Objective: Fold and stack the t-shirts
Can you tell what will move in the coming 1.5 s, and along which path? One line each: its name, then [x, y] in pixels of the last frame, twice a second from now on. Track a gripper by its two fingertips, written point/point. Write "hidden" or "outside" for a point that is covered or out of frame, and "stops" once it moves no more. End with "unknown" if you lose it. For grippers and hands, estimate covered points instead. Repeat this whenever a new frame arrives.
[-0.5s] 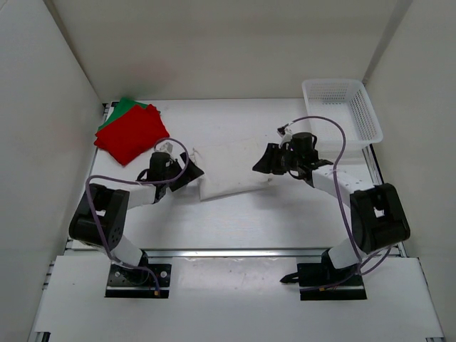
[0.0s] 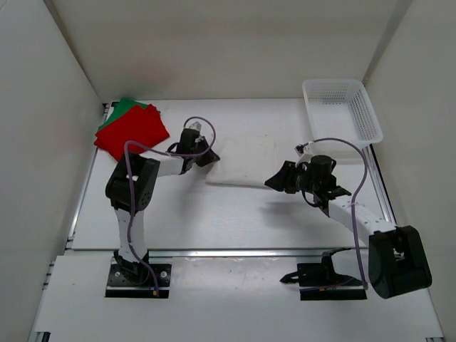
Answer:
white folded t-shirt: [244, 162] [205, 108] [165, 116] [125, 126]
robot's left gripper: [218, 158]/[218, 158] [189, 98]/[189, 98] [116, 159]/[119, 141] [158, 150]/[173, 139]
robot's right gripper: [265, 182]/[271, 182] [268, 189]/[273, 190] [258, 196]/[265, 196] [252, 204]/[269, 203]

